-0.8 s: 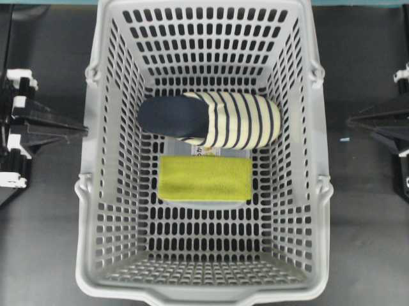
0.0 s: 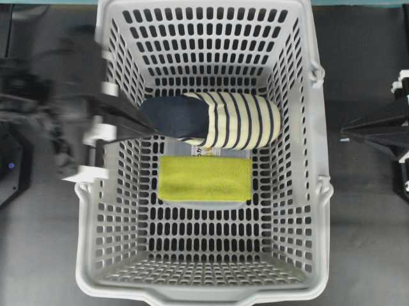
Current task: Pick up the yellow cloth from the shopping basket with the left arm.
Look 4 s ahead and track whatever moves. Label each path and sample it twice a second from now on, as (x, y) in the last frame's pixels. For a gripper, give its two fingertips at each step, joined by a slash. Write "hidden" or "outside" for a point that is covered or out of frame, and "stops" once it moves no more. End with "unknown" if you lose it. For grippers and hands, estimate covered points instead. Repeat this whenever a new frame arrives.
yellow cloth: (204, 178) (204, 178) (204, 178) (203, 178) (208, 165) (211, 154) (210, 150) (208, 153) (196, 150)
robot's left gripper: (168, 125)/(168, 130) (212, 137)/(211, 146) (223, 146)/(221, 191) (211, 161)/(208, 197) (218, 166)/(217, 177) (226, 139)/(225, 153) (223, 139)/(222, 153) (224, 144)/(224, 158) (211, 142)/(210, 155)
robot's right gripper: (355, 132)/(354, 123) (357, 153)/(353, 105) (357, 152)/(353, 105) (357, 150)/(353, 104) (357, 149)/(354, 103) (359, 148)/(355, 102) stops

